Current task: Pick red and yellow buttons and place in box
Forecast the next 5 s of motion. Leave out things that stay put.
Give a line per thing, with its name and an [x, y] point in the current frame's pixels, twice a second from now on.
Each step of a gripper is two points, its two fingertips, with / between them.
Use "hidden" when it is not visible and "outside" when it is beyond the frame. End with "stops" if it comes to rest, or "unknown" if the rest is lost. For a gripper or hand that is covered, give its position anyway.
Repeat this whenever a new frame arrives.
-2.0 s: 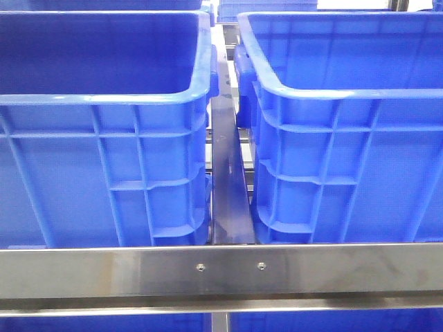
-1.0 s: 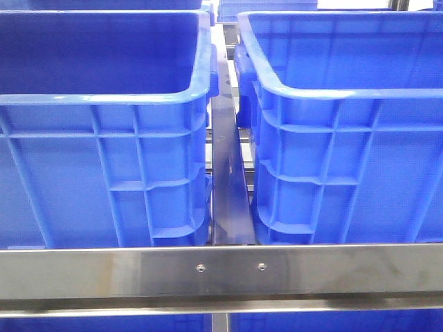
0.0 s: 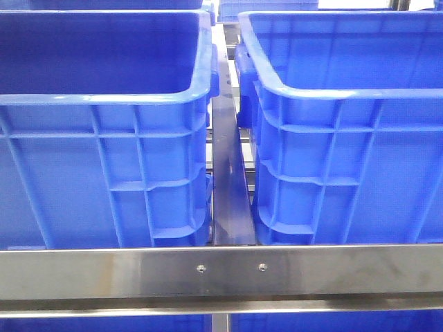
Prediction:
red mushroom push button: hidden hidden hidden hidden [36, 18] hidden hidden hidden [190, 0] stops
left gripper: outside [0, 102]/[19, 99] [0, 137]/[35, 135] [0, 137]/[28, 133] [15, 35]/[38, 14] outside outside outside outside outside outside

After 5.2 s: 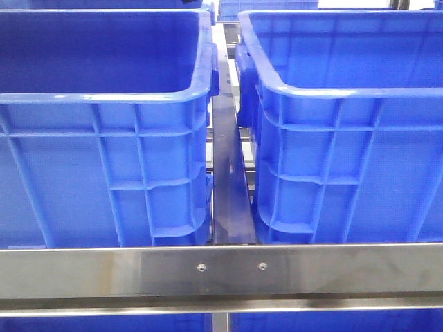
red mushroom push button: [190, 0] [190, 0] [252, 1] [330, 19] [347, 44] [347, 68] [348, 91] stops
right gripper: outside outside outside outside outside outside [333, 81]/[367, 80] [360, 45]/[395, 45] [413, 20]/[442, 19] outside outside

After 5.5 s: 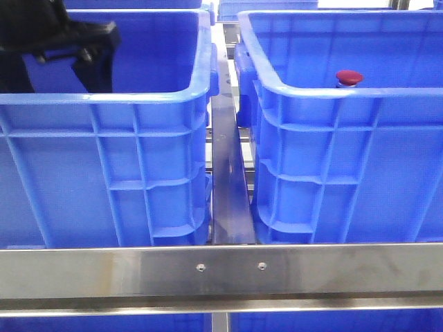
yellow mushroom push button: hidden hidden hidden hidden [134, 7] [198, 3] [216, 6] [217, 7] [217, 7] [217, 7] [291, 3]
left gripper: [26, 105]/[102, 99] [42, 121]/[99, 116] [58, 137]/[95, 133] [70, 68]/[100, 59] [78, 14]/[105, 1] [198, 7]/[215, 0] [198, 8]/[215, 0] [198, 8]/[215, 0] [198, 8]/[215, 0] [191, 10]/[217, 0] [183, 12]/[221, 0]

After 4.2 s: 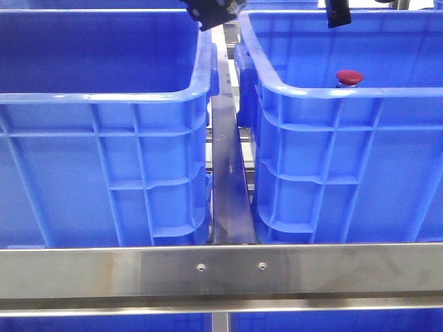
yellow mushroom push button: [217, 7] [218, 7] [336, 7] [415, 36] [412, 81] [411, 87] [414, 92] [418, 95] stops
left gripper: [198, 8]/[215, 0] [186, 10]/[218, 0] [183, 13]/[221, 0] [183, 14]/[221, 0] [183, 14]/[221, 0] [183, 14]/[221, 0] [183, 14]/[221, 0] [183, 14]/[221, 0] [184, 14]/[223, 0] outside outside
right gripper: outside outside outside outside [393, 67]/[423, 66] [390, 75]/[423, 73] [386, 76]/[421, 75] [400, 56]/[434, 55] [440, 28]/[442, 26] outside outside

